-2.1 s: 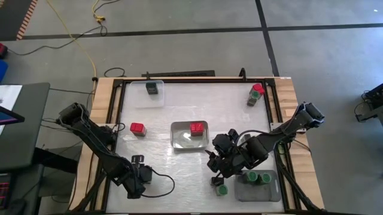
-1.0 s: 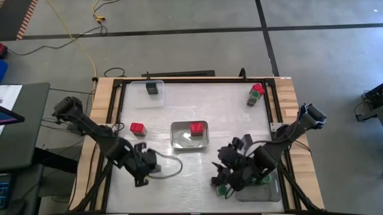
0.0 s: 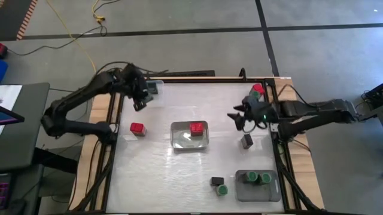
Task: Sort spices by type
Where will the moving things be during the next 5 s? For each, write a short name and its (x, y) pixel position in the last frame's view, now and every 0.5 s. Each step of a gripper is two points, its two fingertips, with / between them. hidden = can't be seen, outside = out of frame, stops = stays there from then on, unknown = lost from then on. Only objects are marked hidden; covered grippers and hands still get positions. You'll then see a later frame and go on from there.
black-lidded spice jar: (140, 104) (139, 95) (139, 93) (139, 90) (139, 88) (141, 91) (140, 92) (138, 92) (139, 92) (142, 94) (145, 95)
robot's left gripper: (144, 94)/(146, 98) (139, 89)/(140, 93) (138, 85)/(139, 89) (140, 81)/(141, 85) (138, 85)/(140, 89) (142, 86)/(143, 90) (145, 89)/(144, 93) (146, 86)/(144, 90) (147, 88)/(146, 92) (148, 91)/(147, 95) (151, 93)/(151, 96)
robot's right gripper: (227, 115)/(233, 108) (221, 108)/(227, 102) (222, 109)/(227, 102) (220, 107)/(225, 101) stops

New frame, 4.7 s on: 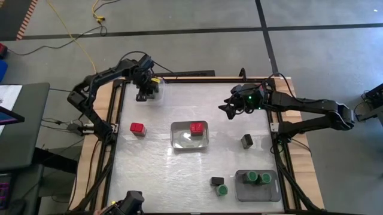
black-lidded spice jar: (143, 94) (146, 95) (148, 94) (148, 93) (149, 93) (150, 93) (151, 93) stops
robot's left gripper: (150, 91)/(149, 95) (152, 94)/(151, 98) (152, 91)/(152, 95) (153, 89)/(152, 93) (153, 89)/(153, 94) (154, 88)/(153, 93) (154, 87)/(153, 94) (153, 85)/(153, 93) (148, 81)/(150, 89) (152, 104)/(155, 112) (163, 139)/(164, 148)

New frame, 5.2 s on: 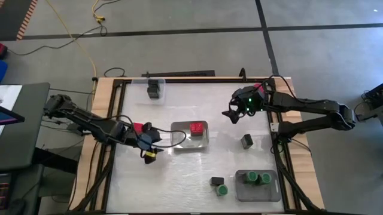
black-lidded spice jar: (247, 142) (247, 142) (247, 142) (247, 142) (240, 140) (231, 133) (215, 122) (206, 120) (204, 120) (205, 118) (203, 113)
robot's left gripper: (162, 140)/(163, 150) (154, 133)/(154, 143) (152, 138)/(152, 147) (153, 139)/(154, 148) (155, 139)/(155, 148) (162, 129)/(164, 137) (182, 113)/(184, 124) (200, 115)/(201, 125) (202, 114)/(203, 121) (202, 115)/(203, 121) (199, 113)/(200, 118)
robot's right gripper: (222, 113)/(229, 104) (233, 117)/(244, 112) (246, 132)/(258, 128) (245, 141)/(257, 136) (247, 142)/(252, 139) (233, 133)/(236, 130) (221, 119)/(224, 115) (211, 122)/(212, 117) (210, 121)/(211, 116) (209, 124)/(210, 112) (231, 119)/(234, 106)

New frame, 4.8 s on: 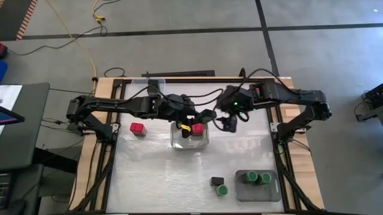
black-lidded spice jar: (206, 116) (200, 108) (200, 103) (198, 103) (198, 103) (198, 103) (199, 102) (202, 102) (203, 108) stops
robot's left gripper: (201, 114)/(202, 120) (191, 106)/(193, 111) (197, 102)/(198, 106) (197, 103)/(198, 108) (197, 102)/(198, 107) (197, 102)/(198, 108) (197, 102)/(198, 108) (193, 106)/(196, 116) (185, 89)/(188, 102) (200, 94)/(200, 108) (201, 95)/(200, 108)
robot's right gripper: (216, 120)/(217, 106) (236, 126)/(239, 115) (223, 120)/(223, 109) (204, 109)/(206, 97) (197, 107)/(198, 98) (197, 105)/(198, 100) (197, 105)/(198, 100) (203, 106)/(205, 101) (205, 112)/(206, 107) stops

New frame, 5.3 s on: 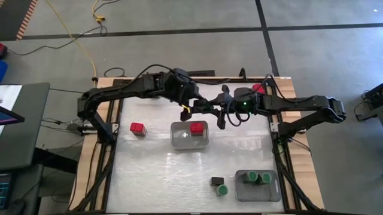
black-lidded spice jar: (202, 106) (203, 106) (203, 107) (203, 107) (201, 107) (188, 102) (168, 96) (148, 90) (141, 87) stops
robot's left gripper: (203, 99)/(202, 111) (204, 98)/(204, 110) (204, 101)/(204, 108) (204, 102)/(204, 107) (203, 102)/(203, 107) (181, 85)/(182, 91) (144, 84)/(147, 88) (136, 82)/(140, 84) (139, 83)/(141, 86) (142, 81)/(144, 84) (141, 81)/(144, 85)
robot's right gripper: (203, 109)/(204, 103) (205, 110)/(206, 105) (205, 111)/(206, 106) (205, 112)/(206, 105) (205, 111)/(207, 102) (207, 112)/(209, 101) (207, 112)/(209, 101) stops

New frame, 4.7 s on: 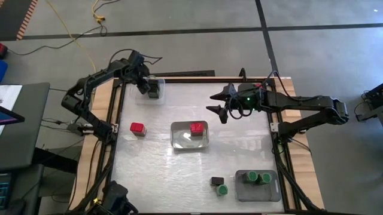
robot's left gripper: (142, 80)/(145, 84) (141, 81)/(144, 85) (141, 80)/(144, 85) (138, 76)/(142, 82) (132, 75)/(138, 80) (134, 85)/(140, 89) (137, 88)/(142, 93) (139, 87)/(143, 92) (138, 87)/(142, 92) (136, 85)/(141, 90) (135, 85)/(140, 90)

